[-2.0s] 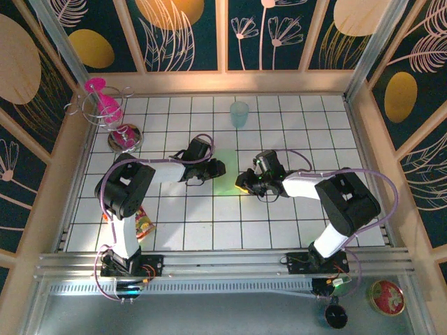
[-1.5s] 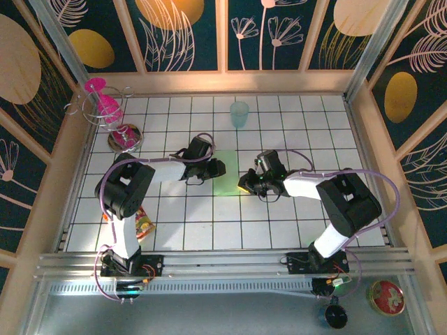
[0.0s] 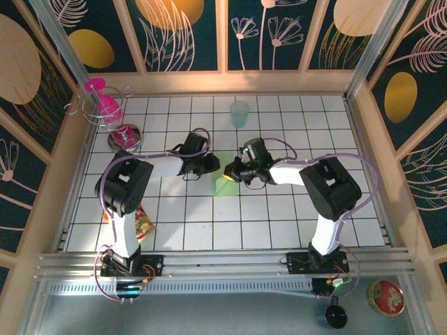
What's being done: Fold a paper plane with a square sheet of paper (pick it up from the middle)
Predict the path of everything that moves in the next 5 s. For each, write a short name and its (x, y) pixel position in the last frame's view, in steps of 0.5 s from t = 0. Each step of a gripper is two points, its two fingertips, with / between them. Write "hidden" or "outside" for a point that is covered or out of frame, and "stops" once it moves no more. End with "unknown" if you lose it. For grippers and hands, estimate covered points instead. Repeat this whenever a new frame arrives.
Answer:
robot's left gripper: (215, 167)/(217, 166) (212, 164)/(214, 164) (212, 165)/(213, 165) (212, 165)/(214, 165) (212, 165)/(214, 165) (212, 166)/(214, 165) (212, 165)/(214, 165) (212, 166)/(214, 165) (206, 160)/(210, 159) (199, 161)/(205, 159) (206, 167)/(207, 167)
robot's right gripper: (223, 174)/(223, 174) (223, 176)/(223, 176) (219, 174)/(219, 174) (217, 174)/(217, 174) (219, 174)/(219, 175) (219, 175)/(219, 175) (219, 175)/(219, 175) (219, 176)/(219, 176) (217, 174)/(219, 176) (213, 171)/(219, 176) (217, 174)/(220, 176)

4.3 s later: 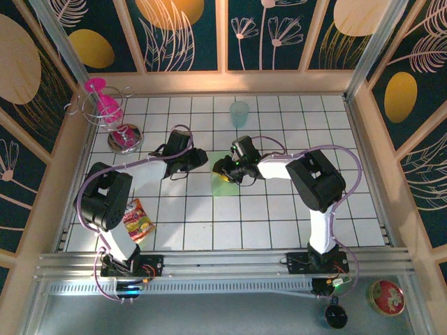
robot's left gripper: (200, 160)/(205, 158) (204, 164)/(205, 163) (215, 172)/(215, 172) (215, 173)/(215, 173) (213, 174)/(213, 174) (213, 174)/(213, 174) (212, 172)/(213, 172) (222, 182)/(222, 182) (223, 183)/(223, 183) (223, 185)/(223, 185) (221, 185)/(221, 185)
robot's right gripper: (214, 172)/(219, 176) (216, 173)/(220, 176) (219, 176)/(219, 176) (219, 176)/(219, 176) (220, 172)/(220, 172) (224, 174)/(224, 174) stops

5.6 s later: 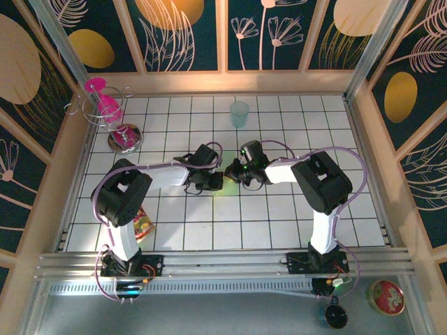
robot's left gripper: (219, 187)/(219, 187) (210, 193)/(210, 193) (213, 185)/(213, 185) (215, 189)/(215, 189) (215, 189)/(215, 189) (214, 191)/(214, 191) (217, 188)/(217, 188) (215, 195)/(215, 195) (211, 199)/(211, 199) (216, 191)/(216, 191) (215, 192)/(215, 192)

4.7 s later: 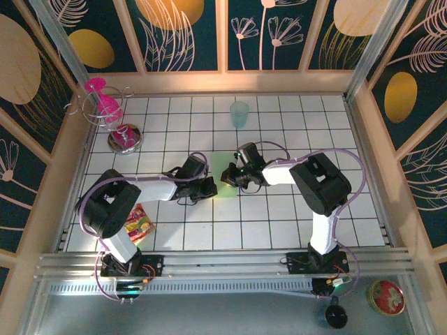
light green paper: (224, 174) (224, 174) (224, 174) (224, 174) (224, 174) (224, 174) (224, 174) (224, 174) (223, 173) (224, 153) (221, 142)
robot's left gripper: (215, 192)/(215, 192) (215, 192)/(215, 192) (215, 192)/(215, 192) (215, 191)/(215, 191) (219, 171)/(224, 169) (214, 174)/(218, 171) (212, 176)/(217, 173) (212, 176)/(217, 174) (205, 170)/(213, 164) (199, 159)/(210, 149) (206, 156)/(213, 149)
robot's right gripper: (221, 180)/(221, 180) (219, 179)/(219, 179) (223, 179)/(224, 179) (242, 166)/(242, 166) (232, 166)/(239, 171) (230, 167)/(237, 173) (225, 173)/(231, 178) (221, 174)/(225, 177) (220, 174)/(221, 174) (223, 147)/(223, 147) (220, 145)/(220, 145)

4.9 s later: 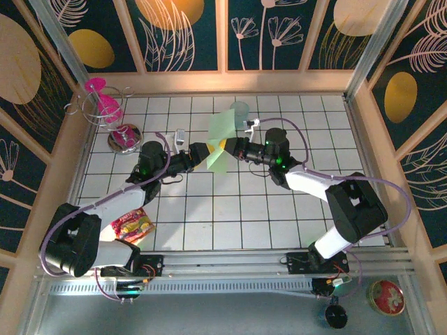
light green paper: (221, 142) (221, 143) (222, 143) (224, 142) (224, 142) (225, 144) (221, 146) (190, 144) (178, 150) (185, 159) (185, 160)
robot's left gripper: (206, 156)/(213, 149) (208, 155)/(213, 150) (210, 154)/(212, 152) (211, 153)/(212, 152) (214, 157)/(216, 152) (215, 154)/(215, 152) (213, 155)/(213, 155) (189, 151)/(190, 151) (174, 157)/(175, 157) (191, 166)/(199, 166) (173, 163)/(190, 157)
robot's right gripper: (220, 144)/(220, 144) (219, 146)/(219, 146) (222, 143)/(222, 144) (222, 144)/(222, 145) (222, 145)/(222, 145) (221, 146)/(222, 147) (230, 143)/(233, 145) (250, 144)/(256, 149) (255, 148)/(261, 153) (256, 149)/(262, 154) (221, 156)/(226, 158)

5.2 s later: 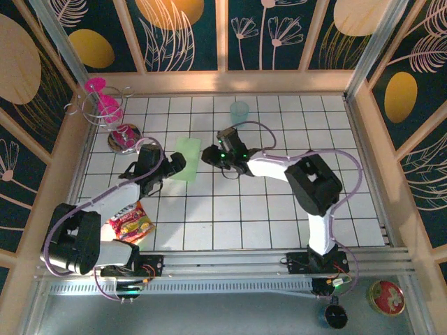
light green paper: (185, 160) (185, 160) (211, 175) (217, 179) (217, 179) (217, 179) (217, 179) (218, 179) (219, 179) (221, 176) (221, 174)
robot's left gripper: (161, 170)/(180, 160) (158, 174)/(176, 161) (168, 172)/(184, 162) (180, 178)/(191, 169) (194, 186)/(201, 180) (201, 191)/(205, 187) (205, 191)/(209, 188) (207, 190)/(210, 187) (208, 187)/(209, 186) (210, 179)/(210, 179) (211, 177)/(211, 177)
robot's right gripper: (204, 156)/(208, 158) (189, 158)/(193, 159) (212, 173)/(216, 174) (221, 168)/(225, 170) (221, 174)/(223, 176) (224, 176)/(226, 178) (224, 176)/(226, 178) (225, 177)/(228, 179) (225, 175)/(230, 178) (214, 166)/(227, 163) (208, 189)/(220, 179)

